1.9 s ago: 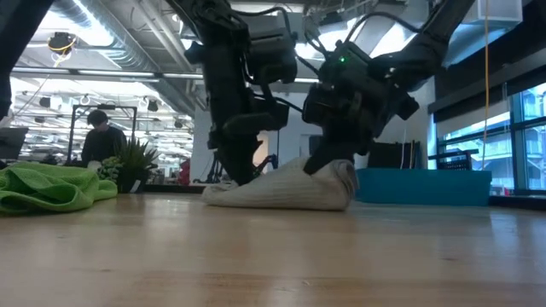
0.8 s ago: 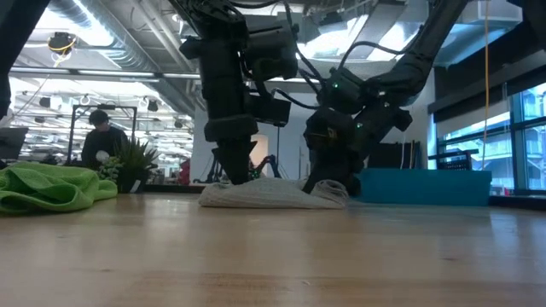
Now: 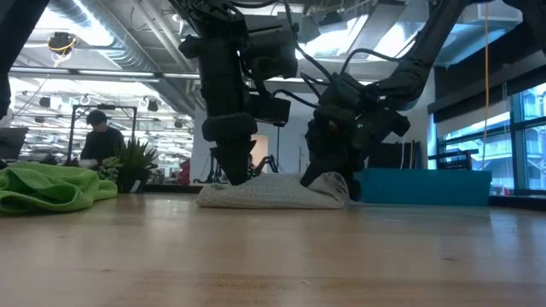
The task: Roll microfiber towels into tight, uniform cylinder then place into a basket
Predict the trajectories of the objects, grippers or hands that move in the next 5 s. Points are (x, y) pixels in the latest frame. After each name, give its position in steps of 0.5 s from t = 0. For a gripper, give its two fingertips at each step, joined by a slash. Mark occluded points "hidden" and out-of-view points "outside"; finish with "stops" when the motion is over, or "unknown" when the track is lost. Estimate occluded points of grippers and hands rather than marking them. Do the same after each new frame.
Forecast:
robot's left gripper: (236, 203)/(236, 203) (236, 203)/(236, 203) (238, 202)/(238, 202) (239, 202)/(239, 202) (239, 202)/(239, 202) (239, 202)/(239, 202) (237, 192)/(238, 194) (242, 147)/(243, 147) (244, 173)/(243, 175) (239, 184)/(237, 189) (231, 211)/(229, 217)
robot's right gripper: (303, 184)/(309, 200) (306, 164)/(310, 177) (327, 128)/(322, 144) (324, 174)/(320, 181) (318, 194)/(316, 197) (314, 205)/(312, 207) (316, 209)/(314, 211) (316, 209)/(314, 211) (316, 209)/(314, 211) (315, 208)/(314, 211) (323, 195)/(321, 198)

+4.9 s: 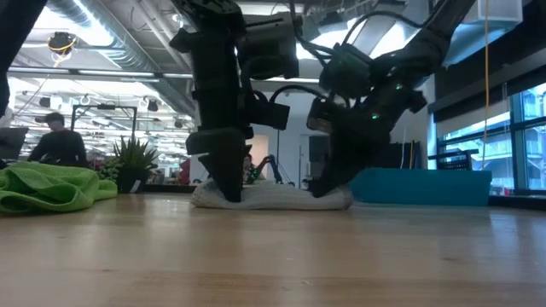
robot's right gripper: (320, 199)/(317, 203) (350, 162)/(346, 163) (385, 150)/(370, 152) (399, 131)/(387, 132) (394, 141)/(380, 139) (392, 141)/(378, 139) (383, 130)/(368, 129) (381, 134)/(363, 132) (334, 183)/(325, 173) (315, 211)/(308, 200) (317, 217)/(309, 206)

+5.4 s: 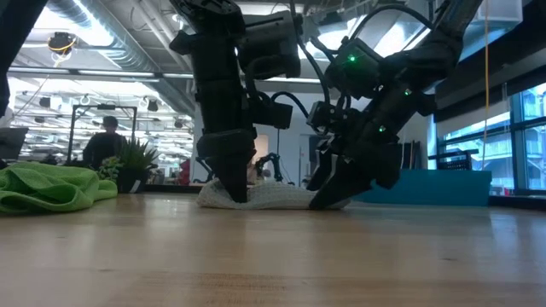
white waffle towel: (274, 194) (275, 194) (276, 194) (278, 194) (279, 194) (285, 193) stops
robot's left gripper: (237, 211)/(237, 217) (238, 210)/(237, 216) (241, 207)/(240, 214) (244, 206)/(244, 213) (250, 205)/(250, 212) (255, 200)/(257, 208) (265, 198)/(268, 205) (267, 198)/(270, 205) (268, 197)/(271, 204) (266, 205)/(268, 210) (252, 206)/(252, 210)
robot's right gripper: (319, 218)/(310, 208) (320, 219)/(311, 209) (320, 219)/(311, 209) (318, 218)/(309, 207) (316, 218)/(305, 202) (319, 201)/(308, 188) (313, 193)/(303, 179) (314, 212)/(304, 199) (308, 208)/(299, 197) (310, 208)/(304, 201) (314, 209)/(312, 208)

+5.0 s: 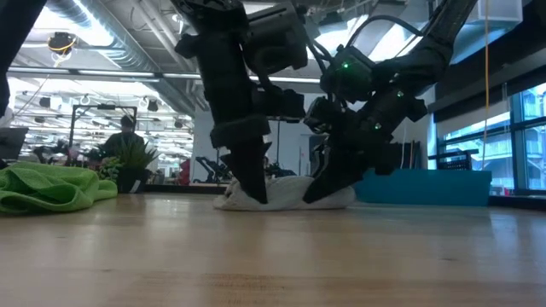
white waffle towel: (286, 194) (291, 194) (302, 193) (314, 193) (312, 193) (308, 192) (304, 191) stops
robot's left gripper: (252, 206)/(252, 210) (231, 157)/(231, 157) (226, 122)/(226, 120) (225, 120)/(226, 118) (225, 120)/(226, 118) (225, 120)/(226, 118) (224, 120)/(224, 118) (220, 104)/(219, 102) stops
robot's right gripper: (314, 209)/(312, 208) (315, 207)/(313, 206) (317, 177)/(316, 176) (330, 201)/(329, 200) (333, 202)/(325, 198) (328, 182)/(314, 178) (331, 182)/(316, 177) (344, 134)/(328, 135) (347, 139)/(331, 141) (344, 138)/(329, 139) (334, 130)/(319, 131)

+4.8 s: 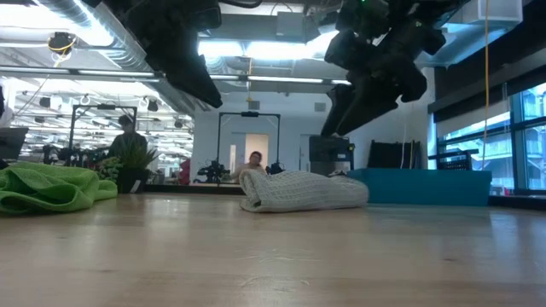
white waffle towel: (303, 191) (303, 191) (303, 191) (303, 191) (303, 192) (303, 191) (305, 190) (312, 162) (347, 109) (380, 126) (398, 145)
robot's right gripper: (339, 133)/(324, 135) (325, 144)/(303, 141) (320, 170)/(291, 163) (323, 209)/(293, 197) (322, 223)/(291, 211) (325, 224)/(294, 214) (314, 221)/(308, 220) (306, 175)/(303, 175) (336, 118)/(335, 117) (367, 134)/(367, 133) (391, 155)/(391, 154)

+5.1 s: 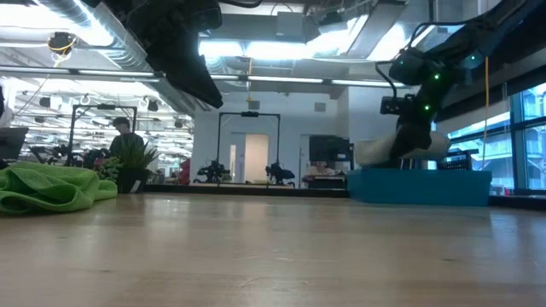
white waffle towel: (402, 149) (404, 163) (408, 173) (408, 178) (408, 182) hidden hidden hidden hidden hidden hidden
robot's left gripper: (221, 105)/(219, 100) (221, 105)/(220, 99) (221, 104)/(220, 99) (225, 101)/(224, 95) (225, 101)/(224, 95) (225, 101)/(224, 95) (225, 101)/(224, 95) (214, 101)/(214, 92) (148, 93)/(147, 79) (37, 126)/(43, 120) (45, 198)/(56, 197)
robot's right gripper: (392, 157)/(392, 156) (389, 175)/(389, 173) (392, 185)/(392, 183) (393, 185)/(393, 179) (391, 185)/(390, 175) (390, 188)/(388, 180) (393, 185)/(390, 176) (378, 154)/(376, 148) (348, 110)/(336, 109) (338, 76)/(316, 79) (337, 75)/(315, 78)

